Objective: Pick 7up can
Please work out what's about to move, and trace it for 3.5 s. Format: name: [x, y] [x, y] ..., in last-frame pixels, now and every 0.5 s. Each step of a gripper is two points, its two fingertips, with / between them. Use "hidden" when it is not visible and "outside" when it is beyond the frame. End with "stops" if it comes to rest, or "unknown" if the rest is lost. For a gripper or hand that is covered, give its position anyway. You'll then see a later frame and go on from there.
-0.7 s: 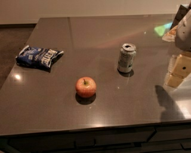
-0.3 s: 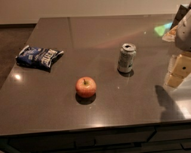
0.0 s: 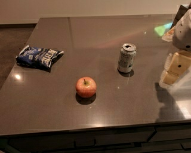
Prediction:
silver 7up can: [127, 58] [127, 58] [127, 58] [127, 58] [127, 58] [127, 56] [124, 48] [122, 42]
robot gripper: [163, 86]/[163, 39] [148, 76]/[156, 37] [137, 70]/[150, 37] [129, 66]/[142, 37] [121, 62]/[135, 38] [120, 56]/[126, 44] [118, 47]/[122, 35] [115, 40]/[119, 28]

